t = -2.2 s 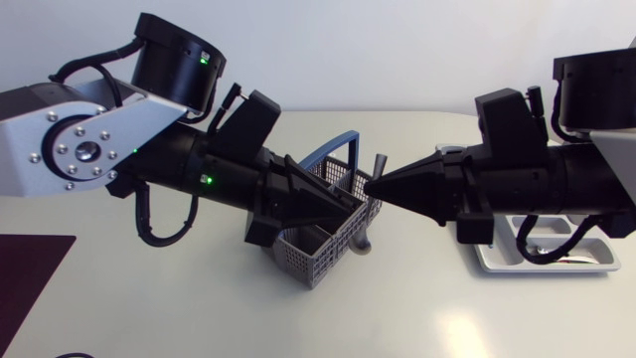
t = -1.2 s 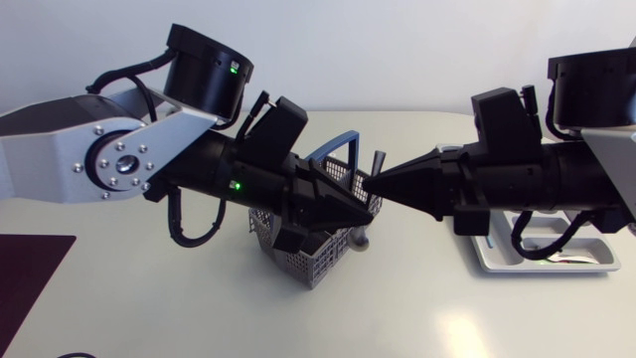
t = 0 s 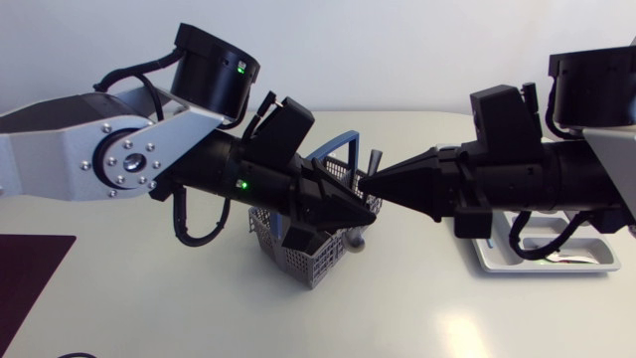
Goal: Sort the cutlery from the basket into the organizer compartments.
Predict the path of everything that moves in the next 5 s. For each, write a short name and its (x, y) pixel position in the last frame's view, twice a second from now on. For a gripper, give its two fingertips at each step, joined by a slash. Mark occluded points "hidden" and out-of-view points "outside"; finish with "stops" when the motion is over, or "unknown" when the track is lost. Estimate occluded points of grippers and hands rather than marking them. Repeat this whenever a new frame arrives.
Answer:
metal spoon: (362, 203) (364, 203) hidden hidden hidden (337, 225) (334, 222) (331, 221) (329, 221) (328, 227) (330, 229)
robot's left gripper: (368, 221)/(374, 232) (370, 227)/(371, 228) (364, 227)/(364, 227) (349, 206)/(349, 206) (330, 225)/(330, 225) (336, 229)/(336, 229) (328, 222)/(328, 222) (325, 220)/(325, 220) (326, 219)/(326, 219) (325, 219)/(324, 224) (314, 198)/(315, 218)
robot's right gripper: (356, 185)/(356, 185) (358, 184)/(358, 184) (362, 185)/(365, 180) (394, 184)/(404, 172) (396, 211)/(409, 192) (360, 223)/(376, 201) (336, 224)/(354, 203) (326, 230)/(341, 212) (329, 234)/(336, 226) (333, 233)/(333, 233) (338, 241)/(338, 241)

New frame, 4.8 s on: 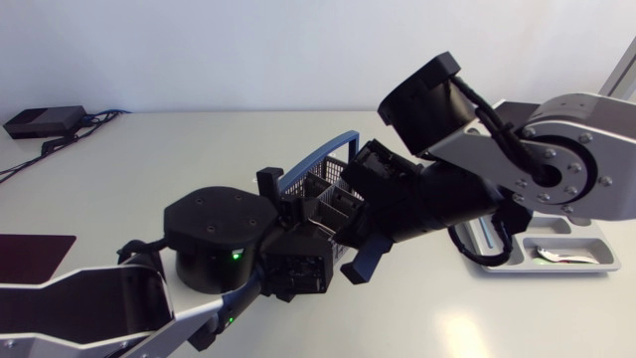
metal spoon: (328, 230) (335, 228) (347, 223) (378, 211) (451, 208) (513, 222) (555, 240) (574, 244) (564, 259) stops
robot's left gripper: (317, 204)/(317, 223) (312, 196)/(314, 219) (311, 190)/(315, 216) (309, 189)/(314, 218) (292, 178)/(300, 209) (283, 178)/(293, 209) (283, 175)/(293, 206) (282, 176)/(293, 207) (284, 178)/(296, 209) (265, 169)/(280, 199) (232, 205)/(242, 224)
robot's right gripper: (335, 243)/(335, 243) (343, 241)/(343, 241) (349, 237)/(349, 237) (381, 227)/(381, 227) (461, 212)/(461, 212) (513, 237)/(513, 237) (556, 250)/(556, 250) (580, 250)/(580, 250) (567, 264)/(567, 258) (551, 237)/(557, 197) (429, 196)/(434, 182)

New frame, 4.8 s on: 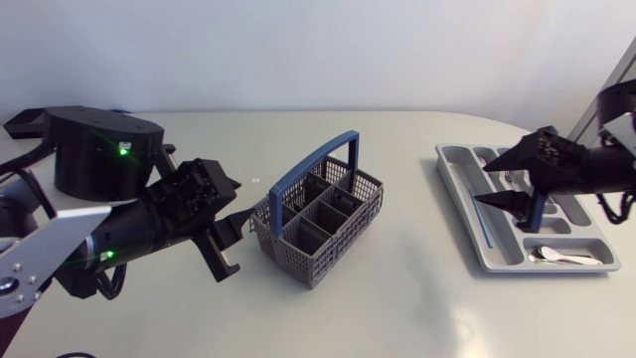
gray cutlery basket with blue handle: (317, 215) (317, 215) (317, 215) (309, 216) (303, 208) (297, 202) stops
robot's left gripper: (241, 192)/(254, 218) (242, 218)/(245, 224) (259, 238)/(259, 238) (246, 221)/(246, 221) (238, 204)/(238, 204) (240, 191)/(240, 191) (236, 190)/(236, 190) (235, 189)/(235, 189) (234, 199)/(234, 199) (223, 206)/(223, 207) (202, 206)/(207, 212)
robot's right gripper: (475, 202)/(484, 172) (397, 202)/(398, 200) (378, 180)/(378, 179) (365, 199)/(365, 199) (356, 216)/(356, 216) (355, 207)/(355, 207) (354, 214)/(354, 214) (357, 215)/(357, 215) (359, 215)/(359, 215) (369, 210)/(369, 210) (400, 198)/(405, 192)

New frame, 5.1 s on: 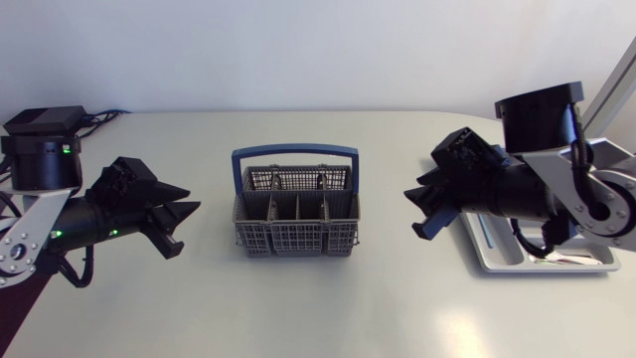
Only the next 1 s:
robot's left gripper: (193, 201)/(203, 212) (145, 180)/(180, 203) (105, 169)/(156, 198)
robot's right gripper: (404, 197)/(417, 184) (435, 204)/(475, 171) (478, 201)/(532, 171)

